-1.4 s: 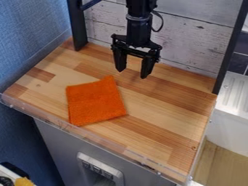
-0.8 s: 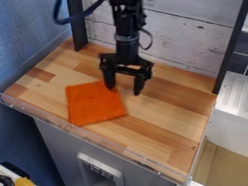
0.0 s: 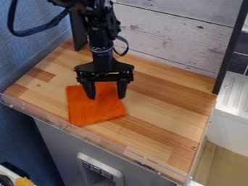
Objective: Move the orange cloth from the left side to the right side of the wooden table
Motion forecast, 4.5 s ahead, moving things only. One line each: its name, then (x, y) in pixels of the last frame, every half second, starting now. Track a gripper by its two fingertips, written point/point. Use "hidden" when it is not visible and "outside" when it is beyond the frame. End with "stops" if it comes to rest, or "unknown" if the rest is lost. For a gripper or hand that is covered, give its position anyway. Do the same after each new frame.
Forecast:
orange cloth: (95, 101) (95, 101) (95, 101) (96, 101) (97, 99) (106, 90) (115, 81) (119, 80) (136, 85) (171, 99)
black robot gripper: (93, 99)/(121, 99) (96, 99)/(114, 98) (99, 98)/(107, 98) (101, 99)/(105, 99) (102, 101)/(106, 101) (110, 93)/(114, 94) (118, 85)/(122, 86) (121, 80)/(132, 84) (127, 79)/(146, 85) (137, 82)/(167, 93)

